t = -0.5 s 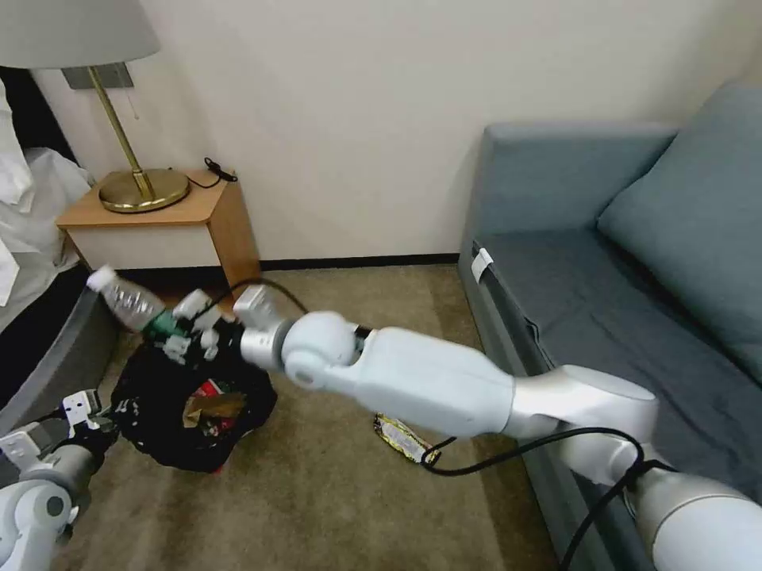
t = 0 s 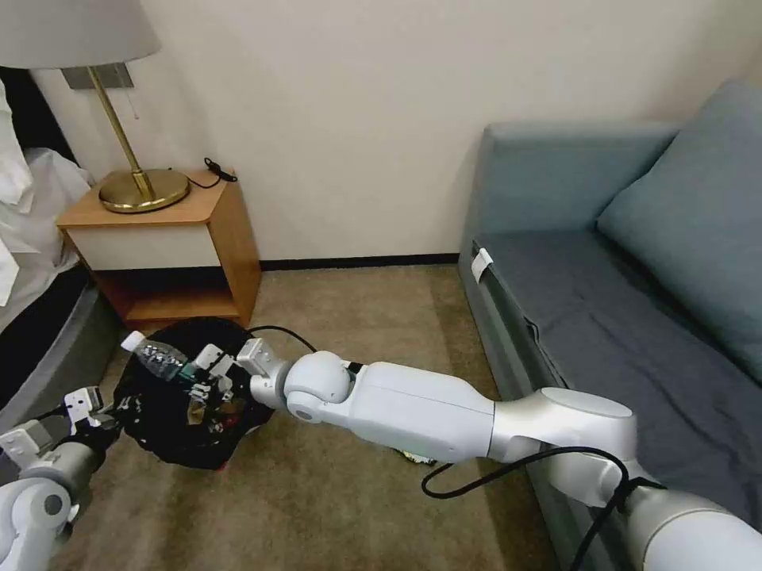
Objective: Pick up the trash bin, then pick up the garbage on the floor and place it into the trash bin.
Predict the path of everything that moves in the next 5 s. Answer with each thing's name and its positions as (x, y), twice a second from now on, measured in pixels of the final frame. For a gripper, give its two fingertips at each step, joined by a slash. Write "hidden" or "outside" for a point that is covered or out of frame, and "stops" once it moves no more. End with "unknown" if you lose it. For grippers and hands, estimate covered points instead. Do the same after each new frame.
clear plastic bottle with green label: (169, 363) (181, 378) (193, 393) (203, 404) stops
yellow and white snack wrapper: (407, 438) (407, 438) (407, 438) (407, 438) (407, 438) (407, 438) (407, 438) (407, 438) (403, 438) (401, 434) (401, 397)
robot's right gripper: (190, 377)/(182, 387) (204, 364)/(178, 398) (246, 281)/(207, 315) (377, 347)/(345, 363) (424, 412)/(396, 426) (425, 429)/(399, 444) (432, 427)/(407, 444) (421, 435)/(396, 454) (415, 438)/(392, 459) (412, 440)/(402, 449) (407, 426)/(406, 426)

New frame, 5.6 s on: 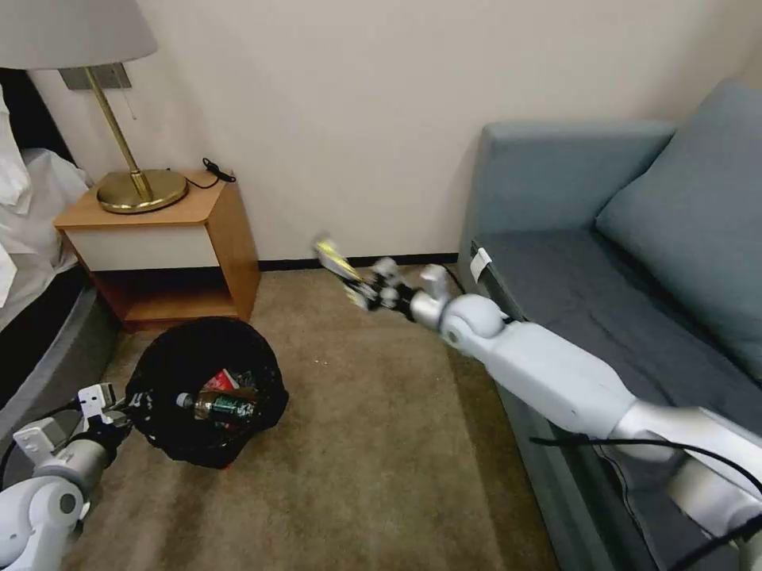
trash bin with black liner: (206, 393) (221, 394) (226, 393) (224, 397) (222, 402) (221, 409) (225, 421) (226, 418) (229, 412) stops
clear plastic bottle with green label: (218, 406) (233, 407) (237, 407) (235, 411) (234, 415) (232, 421) (233, 428) hidden (237, 416) stops
yellow and white snack wrapper: (342, 271) (179, 300) (187, 353) (202, 378) (217, 402) (229, 424) (232, 434) (231, 427) (233, 419) stops
robot's left gripper: (156, 384)/(157, 384) (171, 384)/(172, 384) (175, 385)/(176, 385) (173, 386)/(174, 386) (174, 394)/(175, 393) (168, 413)/(169, 412) (175, 424)/(176, 424) (149, 421)/(168, 412) (131, 385)/(178, 373) (166, 358)/(221, 350) (209, 362)/(269, 362)
robot's right gripper: (337, 278)/(337, 278) (195, 315)/(195, 315) (203, 366)/(203, 366) (223, 363)/(212, 392) (231, 326)/(215, 370) (325, 232)/(297, 265) (489, 200)/(434, 225) (555, 247)/(490, 262) (597, 290)/(529, 297) (657, 314)/(578, 316) (691, 347)/(604, 343)

